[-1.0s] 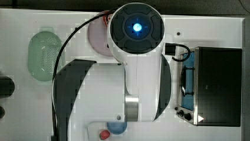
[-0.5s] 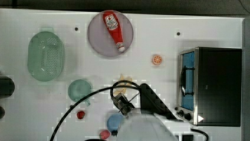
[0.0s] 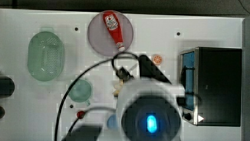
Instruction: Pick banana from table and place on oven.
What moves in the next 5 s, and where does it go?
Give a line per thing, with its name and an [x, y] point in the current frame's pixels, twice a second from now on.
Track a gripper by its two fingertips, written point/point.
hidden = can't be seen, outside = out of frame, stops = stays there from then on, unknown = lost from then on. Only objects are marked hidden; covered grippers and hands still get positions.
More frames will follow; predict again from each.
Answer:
peeled yellow toy banana: [123, 85] [123, 85] [123, 85] [123, 85] hidden hidden hidden [128, 70] hidden hidden hidden
gripper: [145, 96]/[127, 76] [135, 91]/[122, 77] [134, 91]/[123, 79] [130, 90]/[119, 79] [124, 87]/[119, 82] [126, 88]/[122, 83] [127, 77]/[121, 71] [156, 77]/[149, 68] [217, 87]/[212, 79] [229, 99]/[222, 91] [236, 97]/[219, 82]

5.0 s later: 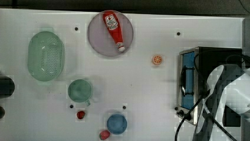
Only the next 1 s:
gripper: [236, 96]/[219, 81] [216, 90]/[198, 73] [165, 87]/[147, 63]

